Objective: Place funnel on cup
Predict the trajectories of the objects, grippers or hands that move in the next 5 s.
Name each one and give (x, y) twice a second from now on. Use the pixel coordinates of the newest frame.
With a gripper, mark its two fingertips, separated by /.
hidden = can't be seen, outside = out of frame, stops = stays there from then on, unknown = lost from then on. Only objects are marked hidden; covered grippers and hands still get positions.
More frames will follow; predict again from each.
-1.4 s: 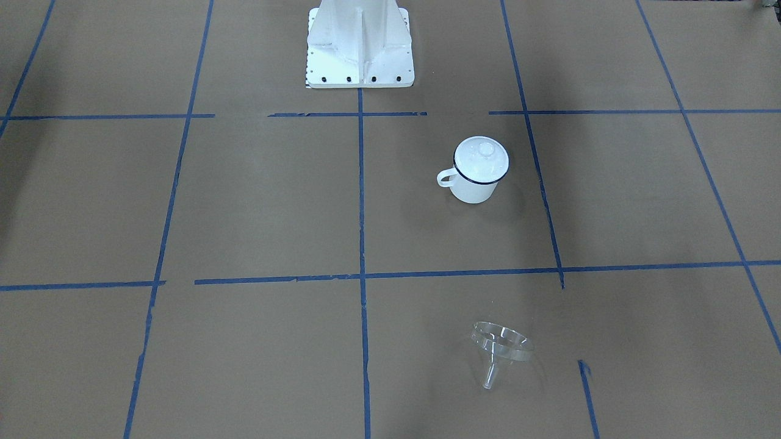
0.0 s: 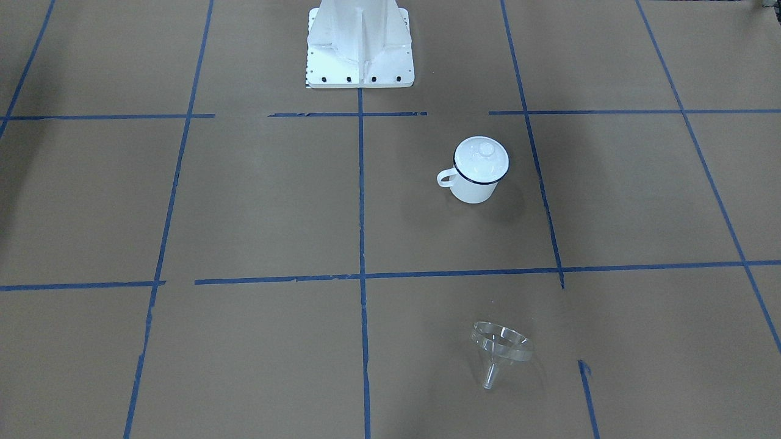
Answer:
white round lid: (481, 157) (481, 157) (481, 157) (481, 157) (481, 157) (481, 157) (480, 158) (479, 158) (511, 138) (550, 113) (541, 132)
robot's left gripper: outside (775, 175)/(723, 159) (627, 161)/(583, 155) (527, 149)/(484, 150) (503, 150)/(463, 154) (499, 151)/(462, 155) (495, 150)/(462, 154) (486, 152)/(469, 153) (505, 130)/(488, 131) (558, 99)/(540, 98) (553, 125)/(537, 123)

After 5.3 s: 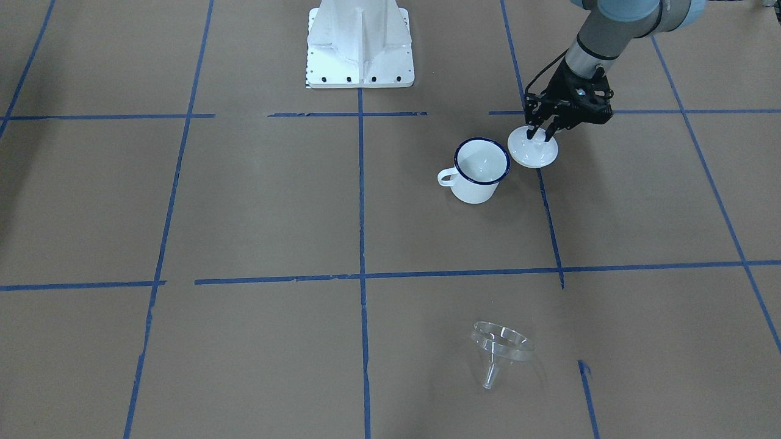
clear funnel: (500, 349) (500, 349) (500, 349) (500, 349) (500, 349) (500, 349) (500, 349) (501, 348) (503, 345) (498, 320) (483, 266)
robot's left gripper: (540, 139)/(525, 138) (531, 146)/(517, 144) (530, 146)/(516, 144) (564, 147)/(525, 141) (568, 178)/(533, 179) (530, 264)/(507, 279) (517, 328)/(500, 349) (505, 339)/(488, 359) (491, 354)/(490, 355) (477, 333)/(476, 334) (465, 252)/(463, 253)

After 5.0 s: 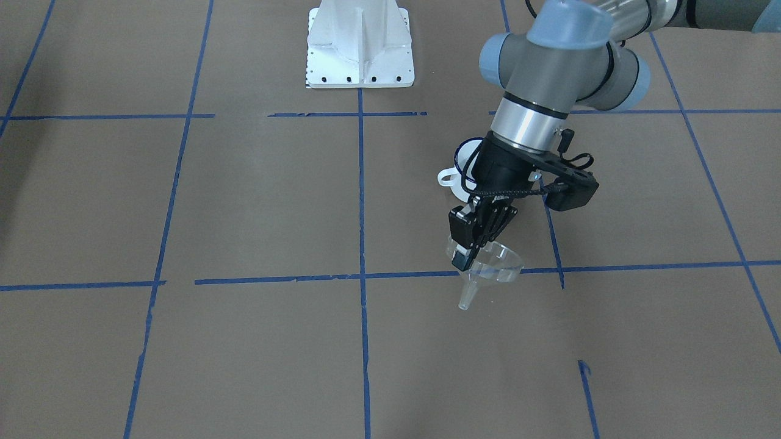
clear funnel: (483, 266) (486, 220) (489, 175) (488, 152) (483, 158) stops
robot's left gripper: (465, 252)/(463, 253) (482, 166)/(480, 167) (478, 145)/(476, 146) (460, 156)/(458, 157) (456, 163)/(454, 164) (458, 165)/(455, 165) (466, 158)/(443, 160) (565, 171)/(517, 164) (742, 169)/(691, 158) outside/(766, 131) outside

